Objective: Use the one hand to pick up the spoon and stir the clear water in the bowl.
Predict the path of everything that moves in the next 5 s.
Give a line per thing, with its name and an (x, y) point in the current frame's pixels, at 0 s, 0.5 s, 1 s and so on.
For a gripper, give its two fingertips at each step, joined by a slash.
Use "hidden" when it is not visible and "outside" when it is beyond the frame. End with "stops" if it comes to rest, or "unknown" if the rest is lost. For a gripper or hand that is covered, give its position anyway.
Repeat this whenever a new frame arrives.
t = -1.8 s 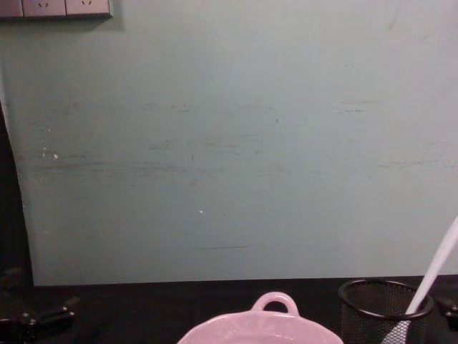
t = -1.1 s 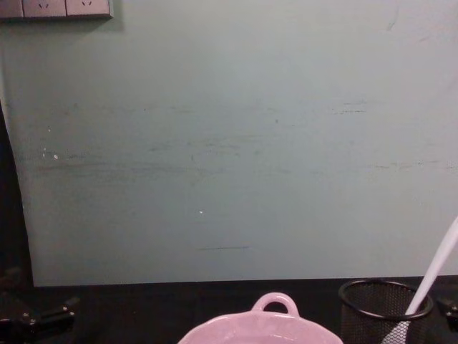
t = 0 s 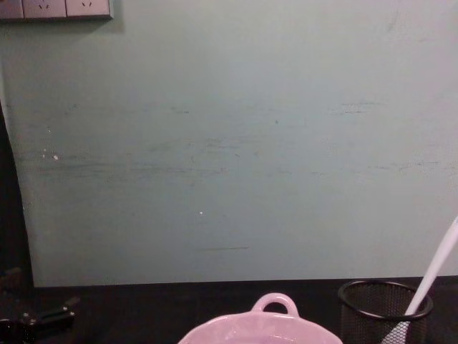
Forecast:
white silicone spatula: (418, 300) (418, 300) (418, 300) (418, 300) (418, 300) (419, 299) (416, 282) (393, 244) (352, 210) (312, 175) (300, 239)
robot's right gripper: outside (432, 256)/outside (418, 230)/outside (410, 231)/outside (419, 233)/(456, 246) (435, 238)/(446, 242) (436, 237)/(444, 240) (416, 160)/(423, 160) (398, 92)/(405, 90) (308, 76)/(314, 75) (292, 168)/(298, 165)

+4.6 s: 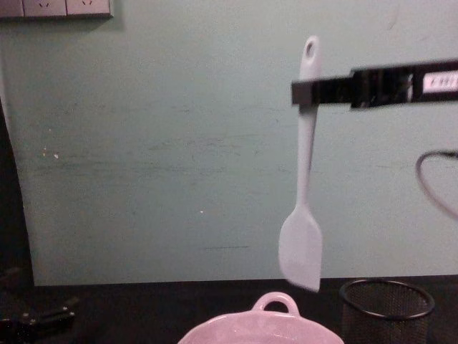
white silicone spatula: (303, 168) (299, 257) (248, 306) (214, 297) (252, 293) (261, 296) (229, 299) (227, 289) (217, 296) (208, 302) (219, 299)
robot's right gripper: (296, 96)/(303, 95) (293, 184)/(298, 180) (241, 242)/(247, 237) (201, 235)/(207, 230) (243, 220)/(249, 216) (245, 233)/(251, 228) (200, 240)/(207, 236) (237, 218)/(243, 215) (267, 223)/(273, 219) (212, 243)/(219, 239) (192, 228)/(199, 225)

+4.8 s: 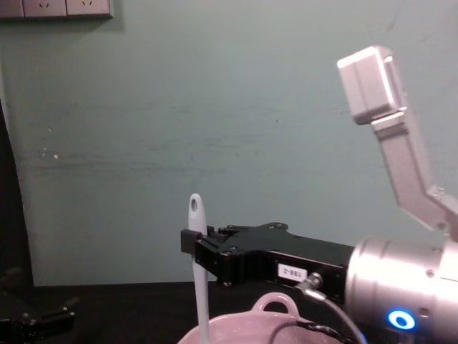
white silicone spatula: (203, 306) (245, 290) (287, 273) (252, 293) (229, 286) (243, 283) (264, 292) (235, 298) (212, 292) (253, 272) (279, 278)
robot's right gripper: (187, 239)/(195, 235) (222, 212)/(230, 209) (269, 210)/(277, 207) (241, 224)/(249, 220) (207, 222)/(215, 219) (250, 209)/(258, 207) (279, 216)/(287, 213) (205, 240)/(214, 236) (186, 222)/(195, 219) (241, 212)/(248, 209) (282, 217)/(289, 214)

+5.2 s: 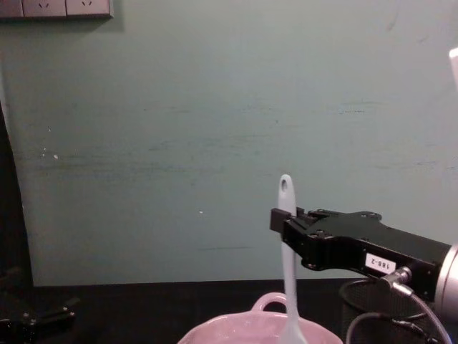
white silicone spatula: (290, 281) (232, 299) (243, 269) (257, 285) (270, 301) (274, 284) (279, 268) (274, 263) (254, 276) (234, 289) (246, 281)
robot's right gripper: (274, 216)/(282, 214) (216, 229)/(224, 226) (235, 206)/(244, 204) (279, 209)/(287, 206) (250, 234)/(259, 231) (216, 206)/(224, 204) (242, 190)/(250, 188) (287, 207)/(294, 204) (271, 223)/(279, 220) (220, 235)/(228, 232) (234, 215)/(242, 212)

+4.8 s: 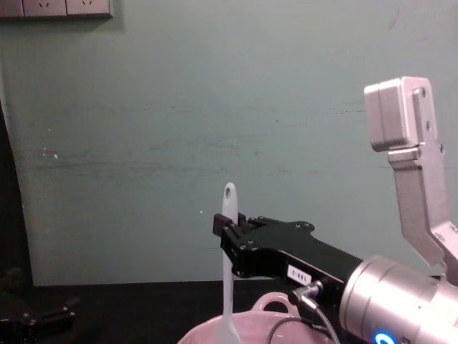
white silicone spatula: (228, 285) (273, 274) (288, 284) (261, 291) (234, 299) (275, 283) (298, 290) (311, 274) (324, 259) (344, 241) (391, 210)
robot's right gripper: (221, 220)/(229, 217) (263, 214)/(271, 211) (276, 220)/(284, 218) (217, 247)/(226, 244) (216, 231)/(225, 229) (257, 220)/(266, 218) (283, 226)/(292, 223) (322, 238)/(330, 234) (333, 212)/(341, 208) (351, 171)/(359, 170) (420, 125)/(427, 127)

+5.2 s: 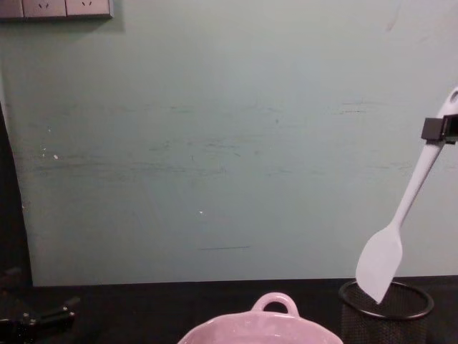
white silicone spatula: (409, 197) (402, 241) (395, 279) (392, 288) (389, 289) (388, 293) (387, 294) (389, 291) (392, 290) (394, 292) (396, 293)
robot's right gripper: (429, 130)/(436, 132) (421, 175)/(428, 177) (408, 218)/(414, 220) (404, 224)/(411, 225) (400, 226)/(406, 228) (398, 235)/(404, 237) (398, 235)/(404, 237) (400, 230)/(406, 231) (401, 229)/(407, 230) (391, 227)/(411, 230) (382, 225)/(420, 232)

